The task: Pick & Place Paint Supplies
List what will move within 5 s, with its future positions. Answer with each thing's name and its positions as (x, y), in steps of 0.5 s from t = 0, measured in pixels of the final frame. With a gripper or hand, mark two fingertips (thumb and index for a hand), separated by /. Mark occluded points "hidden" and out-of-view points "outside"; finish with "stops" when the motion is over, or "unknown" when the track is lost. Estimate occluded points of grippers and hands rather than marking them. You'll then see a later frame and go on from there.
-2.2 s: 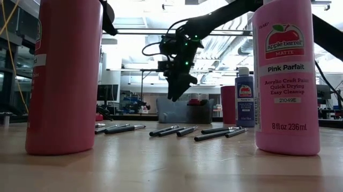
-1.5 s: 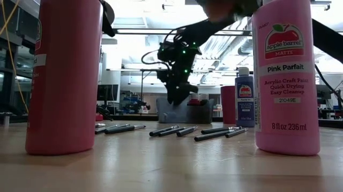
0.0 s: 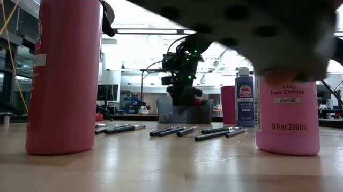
large pink paint bottle: (286, 71) (286, 71) (286, 71) (286, 71) (285, 72) (282, 73) (274, 74) stops
human hand: (340, 5)/(280, 81) (331, 22)/(251, 82) (321, 39)/(221, 83) (327, 11)/(284, 89) (304, 3)/(248, 62) (274, 6)/(187, 34) (258, 17)/(155, 43) (265, 32)/(176, 63) (277, 33)/(191, 68) (290, 34)/(206, 74) (319, 28)/(242, 71)
robot's right gripper: (181, 115)/(176, 114) (175, 109)/(171, 107) (169, 112)/(166, 110) (181, 116)/(178, 115) (170, 108)/(166, 105) (175, 111)/(168, 108) (172, 113)/(165, 110) (175, 113)/(169, 111) (180, 114)/(174, 112) (171, 112)/(166, 109) (182, 115)/(177, 114)

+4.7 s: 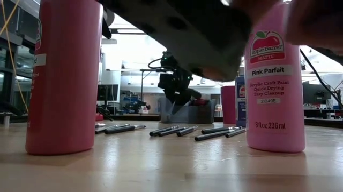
human hand: (295, 35)/(212, 76) (299, 14)/(225, 50) (279, 15)/(200, 49) (279, 24)/(196, 63) (281, 21)/(200, 63) (289, 16)/(211, 61) (309, 9)/(233, 58) (328, 1)/(256, 54) (337, 24)/(285, 78) (334, 38)/(295, 85) (300, 0)/(235, 9)
robot's right gripper: (174, 113)/(168, 111) (184, 115)/(179, 113) (170, 112)/(164, 108) (179, 115)/(173, 113) (177, 113)/(171, 111) (178, 115)/(172, 112) (179, 112)/(174, 109) (179, 111)/(173, 110) (181, 117)/(175, 116) (181, 118)/(177, 117) (161, 101)/(161, 101)

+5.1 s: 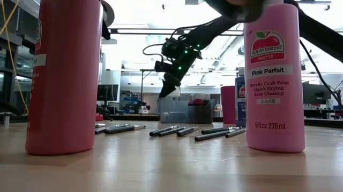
small teal paint bottle: (174, 116) (174, 116) (174, 116) (174, 116) (175, 115) (175, 113) (175, 110) (175, 107) (174, 98) (182, 86) (183, 86)
human hand: (300, 0)/(237, 3) outside (279, 0)/(205, 5) (326, 6)/(206, 50) (341, 74)/(286, 140) outside outside outside outside outside outside
robot's right gripper: (159, 98)/(159, 98) (177, 106)/(176, 105) (172, 105)/(167, 103) (170, 111)/(165, 108) (177, 117)/(172, 116) (178, 121)/(174, 119) (176, 115)/(174, 114) (167, 101)/(167, 101) (164, 90)/(166, 91) (173, 79)/(176, 80) (174, 80)/(178, 80)

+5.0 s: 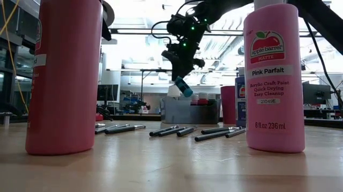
small teal paint bottle: (183, 86) (177, 83) (173, 61) (179, 1) hidden hidden hidden (152, 0) (152, 5) (150, 9) (148, 12)
robot's left gripper: (111, 35)/(110, 32) (112, 38)/(111, 37) (118, 35)/(118, 36) (157, 3)/outside outside outside outside outside outside (157, 3)/outside (154, 10)/(153, 7)
robot's right gripper: (174, 80)/(178, 80) (168, 76)/(173, 77) (164, 50)/(168, 52) outside outside outside outside outside outside outside outside/(161, 1)

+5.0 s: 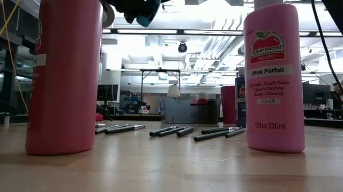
small teal paint bottle: (148, 12) (150, 14) (153, 15) (159, 20) (177, 44) (185, 76) (191, 97) (193, 103) (193, 106) stops
robot's left gripper: (154, 10)/(153, 7) (153, 11)/(153, 8) (154, 11)/(152, 7) (152, 13)/(150, 7) (138, 12)/(137, 9) (137, 14)/(136, 11) stops
robot's right gripper: outside/(161, 1) outside outside (168, 6)/(170, 10) (182, 29)/(186, 31) (188, 67)/(193, 68) (191, 89)/(196, 89) (192, 95)/(197, 95) (192, 97)/(199, 97) (190, 95)/(198, 96) (185, 76)/(193, 79)

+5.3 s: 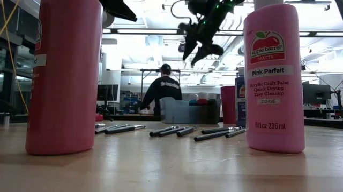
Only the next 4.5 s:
robot's left gripper: (136, 16)/(135, 13) (135, 17)/(133, 14) (126, 20)/(121, 14) (84, 32)/(64, 21) (6, 32)/outside outside outside outside outside outside
robot's right gripper: (184, 58)/(191, 63) (202, 43)/(210, 48) (207, 32)/(216, 39) (211, 25)/(219, 32) (217, 14)/(223, 22) (218, 10)/(223, 19) (220, 9)/(224, 18) (220, 8)/(224, 18) (220, 8)/(224, 17) outside/(217, 11)

